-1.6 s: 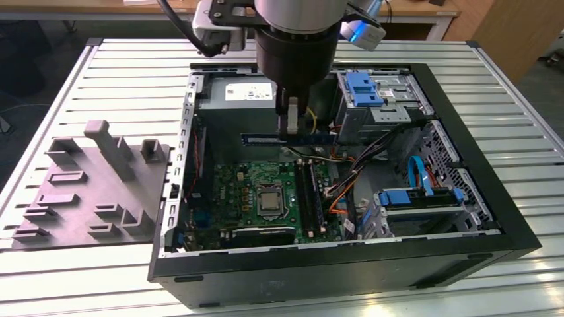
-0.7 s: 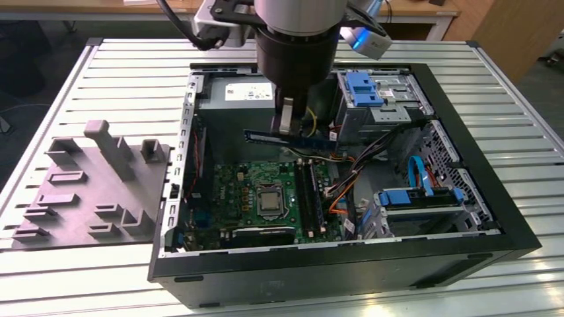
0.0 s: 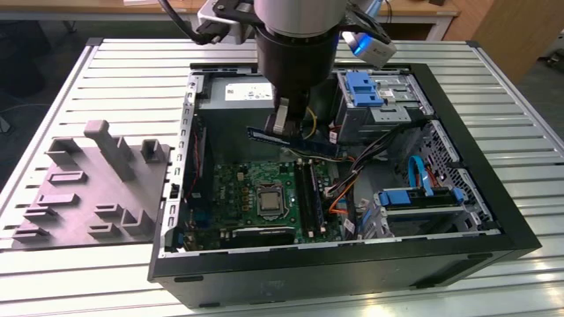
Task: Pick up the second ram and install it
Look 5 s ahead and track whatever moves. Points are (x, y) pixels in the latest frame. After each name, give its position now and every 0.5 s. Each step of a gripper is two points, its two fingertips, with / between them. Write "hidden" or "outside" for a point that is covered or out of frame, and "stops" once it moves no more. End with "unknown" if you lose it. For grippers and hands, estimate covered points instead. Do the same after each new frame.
dark blue RAM stick: (293, 143) (295, 144) (296, 145) (297, 146) (298, 147) (299, 148) (299, 150) (300, 151) stops
gripper: (292, 145)/(291, 146) (293, 146)/(292, 147) (294, 147)/(293, 148) (295, 148)/(294, 148) (296, 148)/(295, 149) (297, 149)/(296, 150) (297, 150)/(297, 151) (298, 152)/(297, 152) stops

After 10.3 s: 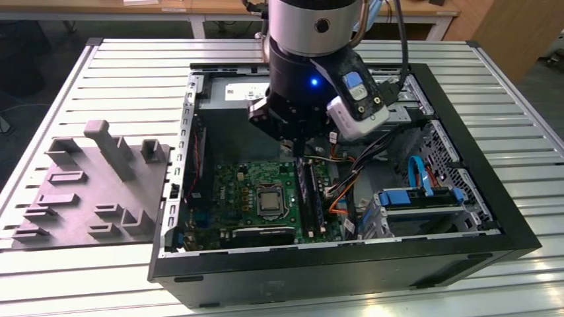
dark blue RAM stick: (300, 162) (300, 164) (301, 166) (301, 168) (302, 171) (303, 173) (303, 175) stops
gripper: (300, 158)/(299, 158) (300, 159)/(299, 160) (301, 162)/(300, 162) (301, 165)/(300, 165) (301, 168)/(300, 168) (303, 169)/(302, 169) (304, 171)/(303, 171) stops

